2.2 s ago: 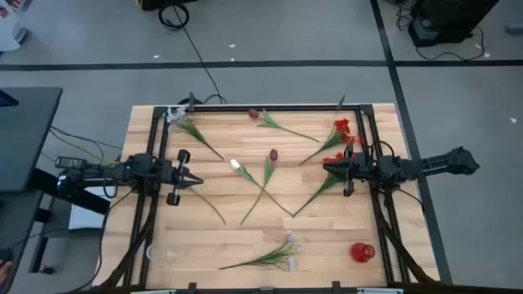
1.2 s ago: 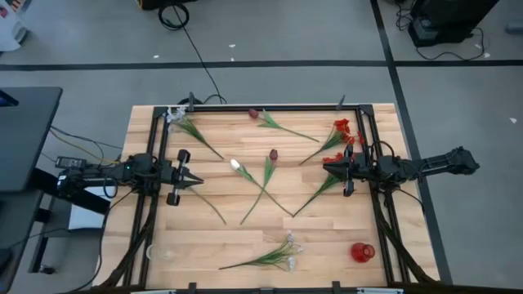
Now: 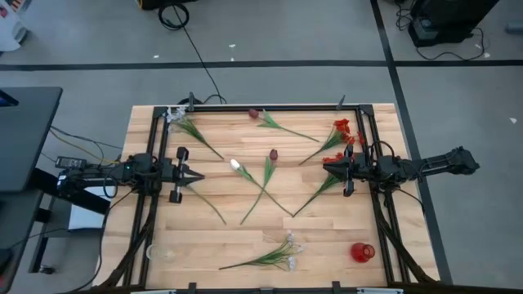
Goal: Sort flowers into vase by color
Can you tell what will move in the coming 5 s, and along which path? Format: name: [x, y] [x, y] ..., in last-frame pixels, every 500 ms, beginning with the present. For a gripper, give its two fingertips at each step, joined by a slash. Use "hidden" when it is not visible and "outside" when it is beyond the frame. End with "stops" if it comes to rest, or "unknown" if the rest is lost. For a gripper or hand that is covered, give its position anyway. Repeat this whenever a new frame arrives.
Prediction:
red flower bunch: [332, 179] [332, 179] [332, 179] [332, 179] [332, 179] [332, 179] [326, 172] [314, 158] [302, 137] [316, 135] [318, 141]
robot's left gripper: [205, 177]/[204, 179] [204, 177]/[204, 179] [201, 168]/[201, 170] [192, 141]/[192, 142] [211, 168]/[211, 168] [211, 169]/[211, 170] [214, 175]/[214, 175] [239, 168]/[240, 171] [288, 164]/[288, 173] [314, 170]/[313, 179] [311, 175]/[311, 175]
robot's right gripper: [323, 166]/[323, 164] [323, 165]/[323, 163] [323, 149]/[323, 149] [308, 160]/[308, 160] [317, 193]/[325, 196] [323, 181]/[335, 189] [328, 180]/[329, 181] [307, 160]/[308, 160] [300, 145]/[301, 143] [305, 149]/[305, 148] [311, 164]/[311, 153]

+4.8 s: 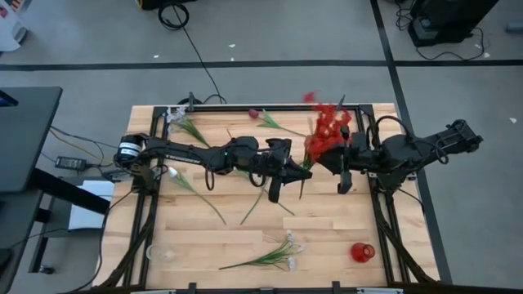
red flower bunch: [324, 140] [308, 142] [315, 146] [348, 187] [377, 221] [377, 224] [369, 230] [360, 235] [351, 233] [348, 230] [348, 230]
red glass vase: [362, 252] [362, 252] [362, 252] [362, 252] [362, 252] [360, 250] [354, 244] stops
robot's left gripper: [311, 176]/[311, 177] [310, 175]/[310, 175] [306, 178]/[306, 181] [292, 165]/[294, 177] [291, 158]/[295, 169] [290, 158]/[295, 168] [290, 157]/[295, 167] [290, 155]/[295, 166] [284, 157]/[289, 168] [257, 166]/[265, 174] [248, 174]/[257, 173]
robot's right gripper: [310, 154]/[310, 150] [306, 166]/[307, 150] [301, 165]/[301, 164] [332, 205]/[332, 203] [371, 233]/[370, 231] [370, 236]/[369, 234] [359, 236]/[359, 233] [359, 246]/[356, 235] [375, 242]/[374, 232] [365, 205]/[364, 201] [365, 162]/[361, 161]

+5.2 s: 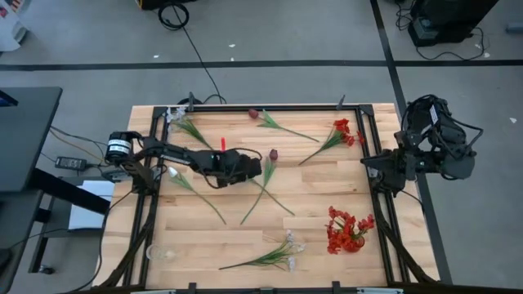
white tulip: [259, 185] [259, 185] [252, 185] [267, 170] [282, 155] [297, 140] [298, 139] [302, 139] [310, 139] [352, 173] [365, 203]
robot's left gripper: [246, 176]/[255, 173] [242, 174]/[250, 170] [242, 173]/[243, 172] [253, 167]/[253, 167] [270, 150]/[271, 150] [298, 130]/[298, 130] [301, 127]/[301, 128] [300, 132]/[300, 133] [294, 130]/[295, 135] [287, 144]/[289, 151] [287, 146]/[290, 152]
robot's right gripper: [364, 163]/[361, 161] [365, 173]/[361, 170] [367, 181]/[362, 177] [367, 181]/[362, 176] [360, 155]/[360, 148] [344, 156]/[346, 147] [310, 154]/[313, 143] [291, 149]/[293, 142] [309, 141]/[309, 140] [348, 177]/[348, 177] [360, 209]/[360, 208]

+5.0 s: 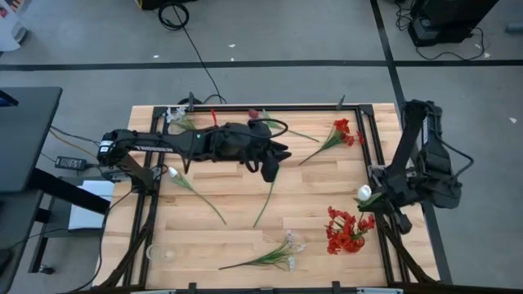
white tulip: [365, 203] [373, 210] [365, 217] [358, 221] [357, 213] stops
white tulip: [195, 192] [195, 192] [195, 192] [195, 192] [195, 192] [195, 192] [195, 192] [195, 192] [196, 193] [195, 193] [214, 171]
robot's left gripper: [287, 146]/[290, 152] [289, 144]/[293, 150] [288, 138]/[292, 143] [285, 142]/[289, 147] [262, 146]/[268, 150] [256, 149]/[262, 153] [230, 163]/[236, 166] [202, 191]/[209, 190] [191, 194]/[201, 190] [187, 191]/[194, 187] [207, 178]/[208, 178]
robot's right gripper: [360, 209]/[360, 208] [368, 216]/[368, 215] [368, 224]/[365, 218] [375, 229]/[368, 219] [381, 196]/[374, 186] [374, 150]/[371, 145] [369, 142]/[368, 138] [366, 137]/[367, 133] [367, 118]/[371, 115] [368, 112]/[373, 109] [346, 143]/[348, 138]

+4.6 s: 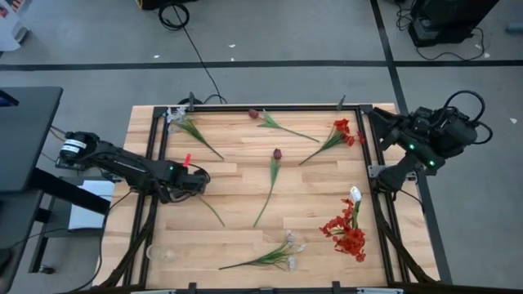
white tulip: [195, 194] [219, 166] [243, 138] [254, 127] [257, 128] [259, 138] [256, 158] [257, 189] [283, 194] [293, 181] [294, 165]
robot's left gripper: [187, 190]/[192, 187] [220, 170]/[220, 170] [252, 131]/[252, 131] [255, 127]/[255, 128] [260, 128]/[260, 130] [260, 142]/[260, 144] [255, 156]/[255, 157] [263, 196]/[262, 197] [291, 200]/[291, 201] [295, 188]/[295, 190] [296, 169]/[297, 171]
robot's right gripper: [368, 113]/[372, 109] [339, 150]/[340, 145] [321, 143]/[321, 141] [321, 142]/[322, 140] [321, 142]/[322, 140] [321, 142]/[322, 140] [321, 142]/[322, 140] [321, 142]/[322, 140] [321, 142]/[322, 140] [321, 142]/[322, 139] [323, 136]/[324, 134]

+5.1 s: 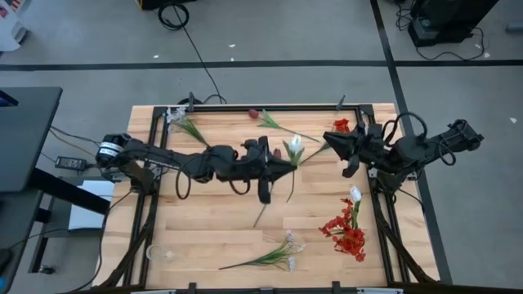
white tulip: [294, 162] [294, 146] [293, 148] [298, 149] [316, 151] [345, 165] [361, 194] [377, 222] [374, 227] [365, 222] [351, 217]
robot's left gripper: [296, 163]/[297, 164] [296, 148]/[296, 149] [295, 151]/[295, 152] [294, 151]/[295, 155] [279, 149]/[281, 160] [272, 152]/[274, 163] [271, 161]/[273, 171] [270, 162]/[273, 172] [271, 151]/[275, 161] [271, 156]/[274, 165] [270, 156]/[274, 165]
robot's right gripper: [323, 136]/[324, 134] [304, 150]/[305, 145] [290, 150]/[294, 140] [290, 146]/[290, 146] [313, 145]/[313, 145] [348, 158]/[348, 158] [365, 202]/[365, 201] [375, 225]/[374, 225] [369, 230]/[368, 229] [370, 228]/[366, 217] [373, 218]/[368, 208]

